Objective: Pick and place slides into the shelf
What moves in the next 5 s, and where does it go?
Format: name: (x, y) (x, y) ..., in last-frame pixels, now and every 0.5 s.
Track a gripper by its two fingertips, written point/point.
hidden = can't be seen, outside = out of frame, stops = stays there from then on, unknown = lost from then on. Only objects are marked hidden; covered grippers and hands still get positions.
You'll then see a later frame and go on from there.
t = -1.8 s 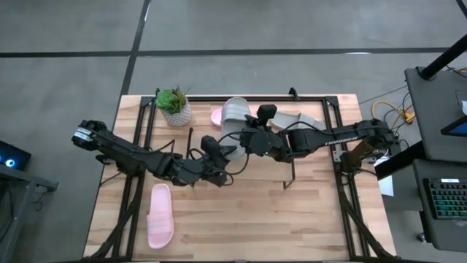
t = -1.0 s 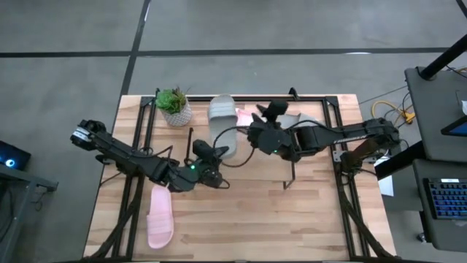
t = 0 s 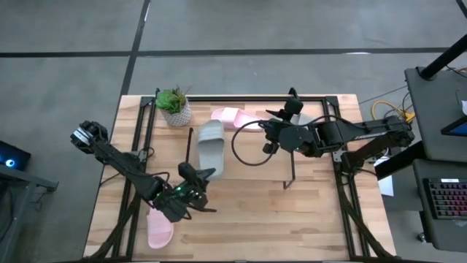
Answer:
gray slide sandal: (211, 149) (209, 154) (208, 157) (207, 158) (207, 160) (207, 160) (207, 160) (207, 160) (207, 160) (205, 158) (204, 157)
robot's left gripper: (215, 170)/(215, 171) (212, 177)/(212, 178) (211, 176)/(212, 180) (209, 178)/(211, 187) (205, 190)/(204, 202) (200, 163)/(202, 174) (207, 149)/(209, 159) (208, 144)/(209, 152) (208, 148)/(208, 148) (205, 145)/(205, 145) (203, 144)/(203, 144)

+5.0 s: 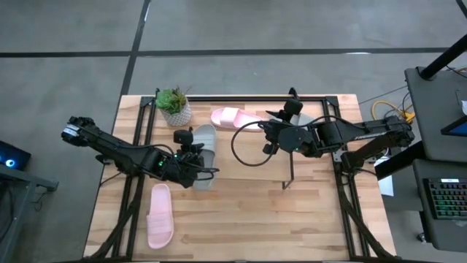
robot's left gripper: (203, 144)/(203, 144) (202, 145)/(202, 145) (203, 142)/(203, 149) (201, 137)/(203, 148) (182, 129)/(186, 141) (178, 128)/(182, 139) stops
robot's right gripper: (262, 120)/(266, 112) (262, 120)/(266, 112) (262, 120)/(266, 112) (264, 120)/(268, 112) (288, 115)/(292, 110) (313, 110)/(316, 108) (312, 122)/(318, 120) (313, 132)/(320, 131) (307, 132)/(314, 131) stops

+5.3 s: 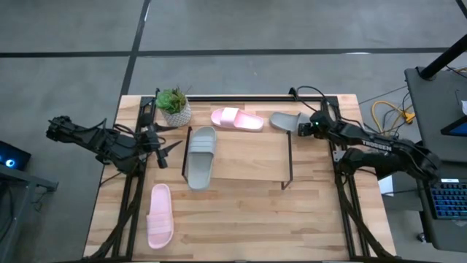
robot's right gripper: (304, 127)/(312, 128) (305, 129)/(313, 129) (302, 129)/(308, 129) (301, 129)/(309, 129) (308, 124)/(315, 124) (307, 124)/(314, 125) (305, 123)/(311, 124) (302, 123)/(308, 124) (303, 123)/(307, 125) (304, 121)/(304, 121) (304, 113)/(304, 113)

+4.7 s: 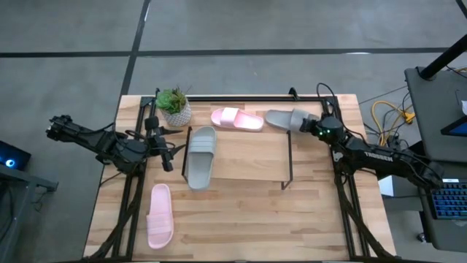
gray slide sandal: (293, 121) (298, 113) (304, 108) (305, 100) (300, 98) (292, 99) (280, 110) (269, 121) (258, 130) (255, 132) (252, 133)
robot's left gripper: (183, 131)/(186, 142) (183, 131)/(186, 142) (183, 131)/(186, 142) (183, 131)/(186, 142) (183, 130)/(187, 142) (190, 131)/(194, 143) (200, 140)/(202, 152) (205, 138)/(208, 151) (212, 139)/(215, 151) (216, 137)/(219, 150) (221, 138)/(223, 145)
robot's right gripper: (304, 119)/(304, 119) (306, 111)/(306, 111) (309, 108)/(309, 108) (312, 99)/(312, 99) (314, 92)/(314, 92) (306, 102)/(306, 102) (301, 113)/(301, 113) (290, 130)/(290, 130) (275, 136)/(275, 136) (272, 139)/(272, 139) (271, 141)/(271, 140)

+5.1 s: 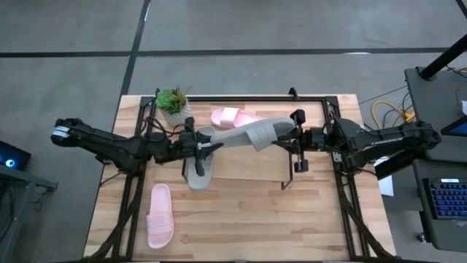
gray slide sandal: (251, 134) (247, 129) (240, 118) (233, 107) (242, 102) (252, 103) (258, 99) (256, 96) (255, 94) stops
robot's left gripper: (222, 139)/(223, 143) (219, 134)/(220, 136) (210, 122)/(211, 124) (213, 122)/(214, 123) (219, 118)/(221, 119) (229, 118)/(230, 120) (236, 119)/(237, 120) stops
robot's right gripper: (271, 141)/(271, 141) (272, 140)/(272, 139) (274, 143)/(275, 132) (260, 141)/(266, 130) (255, 138)/(262, 129) (258, 128)/(266, 119) (260, 114)/(269, 106) (262, 107)/(271, 100) (266, 99)/(274, 94) (259, 95)/(261, 94) (261, 94)/(261, 94)

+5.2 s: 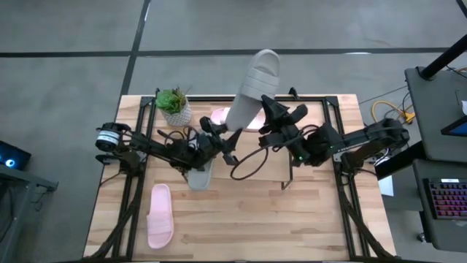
gray slide sandal: (253, 91) (257, 94) (262, 98) (264, 103) (257, 116) (251, 128) (244, 133) (238, 139) (232, 143) stops
robot's left gripper: (236, 121)/(241, 128) (230, 126)/(237, 137) (222, 128)/(229, 138) (200, 115)/(209, 125) (197, 113)/(206, 122) (195, 113)/(204, 122) (189, 114)/(199, 122) (179, 122)/(189, 131) (176, 122)/(185, 132) (174, 123)/(183, 132) (172, 122)/(181, 131)
robot's right gripper: (262, 95)/(262, 95) (275, 88)/(275, 88) (277, 88)/(278, 88) (269, 96)/(269, 96) (259, 106)/(260, 106) (256, 114)/(256, 114) (247, 125)/(247, 125) (241, 130)/(241, 129) (233, 134)/(233, 134) stops

